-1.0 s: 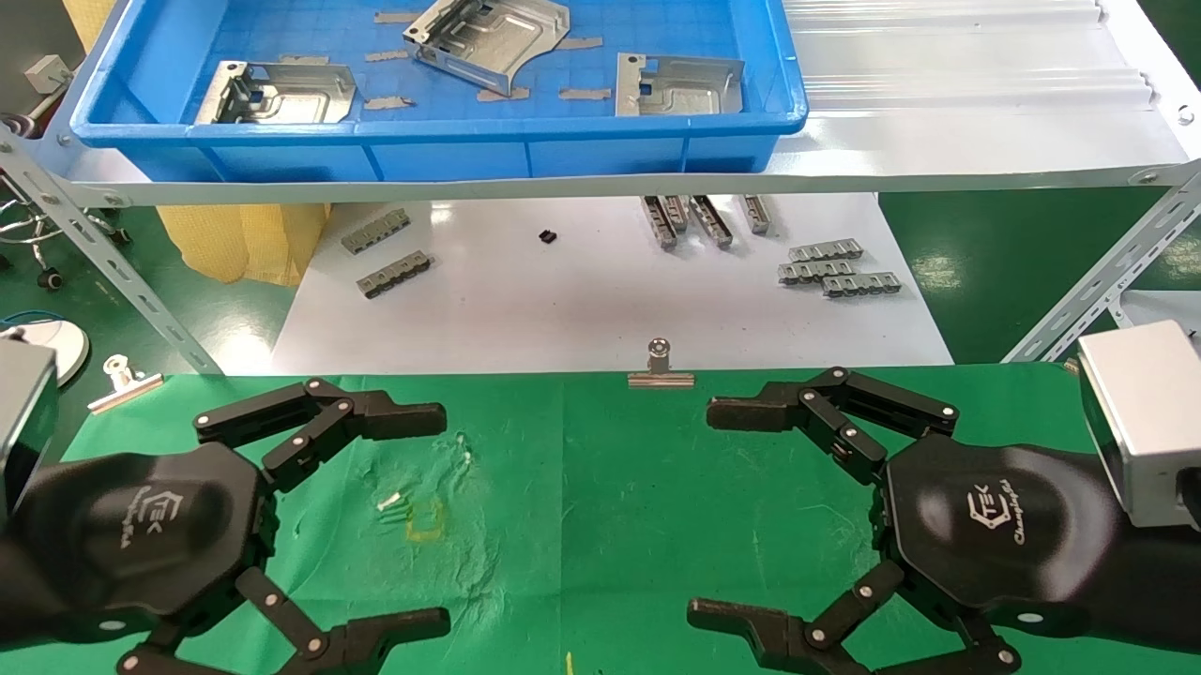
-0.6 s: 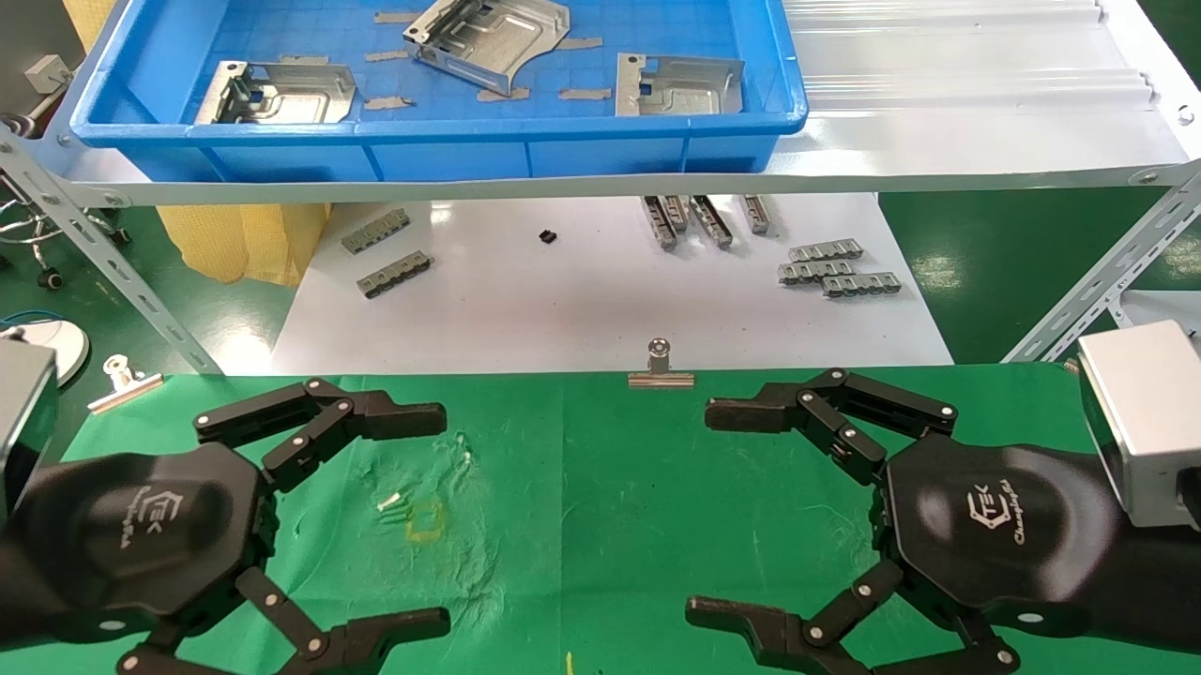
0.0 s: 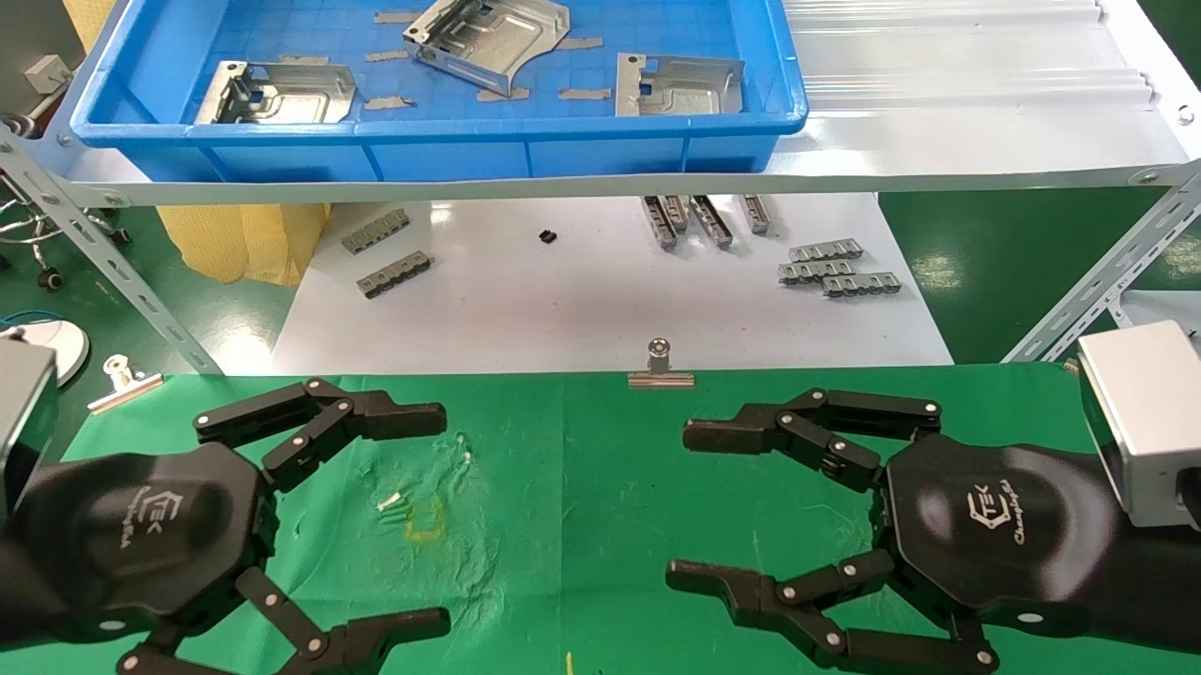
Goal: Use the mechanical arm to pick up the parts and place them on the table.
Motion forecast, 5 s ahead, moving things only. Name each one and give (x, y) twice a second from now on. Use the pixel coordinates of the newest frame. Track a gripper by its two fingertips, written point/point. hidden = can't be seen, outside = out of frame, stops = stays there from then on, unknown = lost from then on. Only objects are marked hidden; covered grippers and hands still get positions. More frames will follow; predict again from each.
stamped metal bracket: (488, 38) (488, 38) (488, 38) (488, 38) (488, 38) (488, 38) (488, 30) (493, 0) (503, 86) (437, 281) (433, 377)
robot's left gripper: (443, 596)/(440, 428) (449, 570)/(442, 406) (478, 149)/(428, 58) outside outside (479, 6)/outside outside outside outside (438, 234)/(435, 219) (430, 449)/(431, 437)
robot's right gripper: (686, 590)/(691, 435) (670, 542)/(673, 471) (667, 514)/(667, 496) (667, 510)/(667, 500) (667, 510)/(667, 500) (667, 510)/(667, 500) (667, 519)/(668, 491) (673, 556)/(677, 460) (691, 600)/(696, 429) (702, 618)/(706, 418) (703, 619)/(706, 418)

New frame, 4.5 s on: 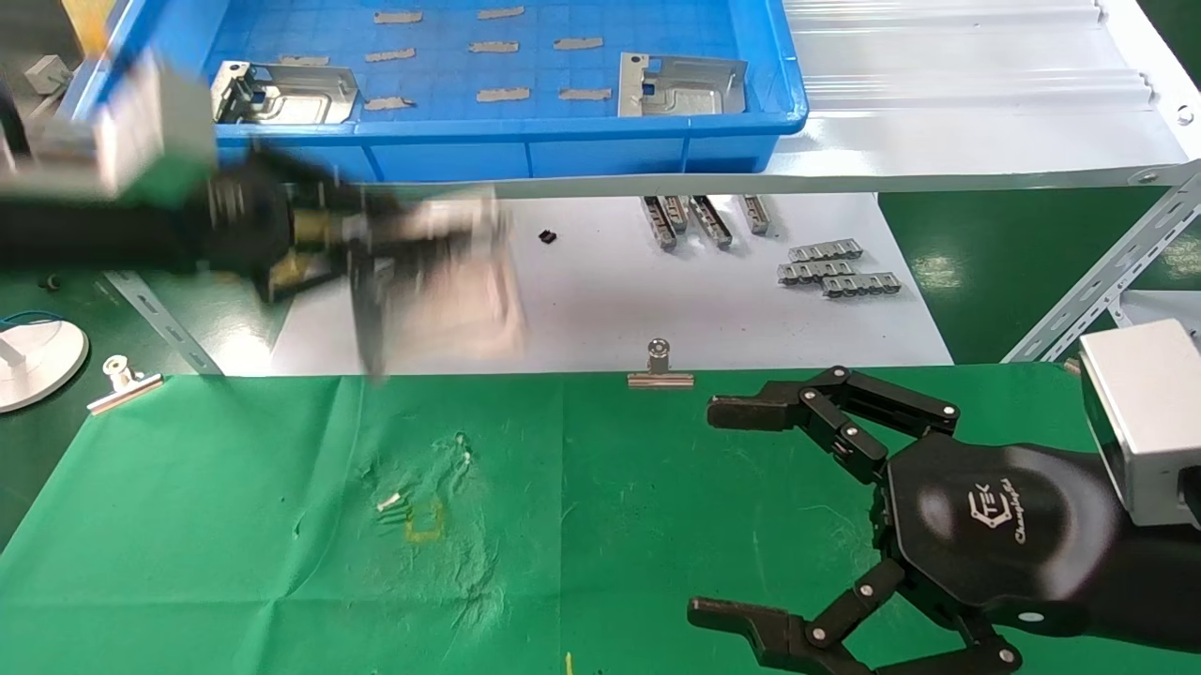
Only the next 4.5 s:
stamped metal bracket: (437, 281) (433, 377) (429, 473) (426, 531) stops
robot's left gripper: (438, 234)/(435, 219) (430, 449)/(431, 437) (437, 466)/(438, 450) (457, 412)/(450, 373) (455, 414)/(438, 343) (451, 415)/(429, 327) (447, 432)/(424, 330) (443, 495)/(428, 367) (444, 607)/(441, 435) (443, 604)/(440, 433)

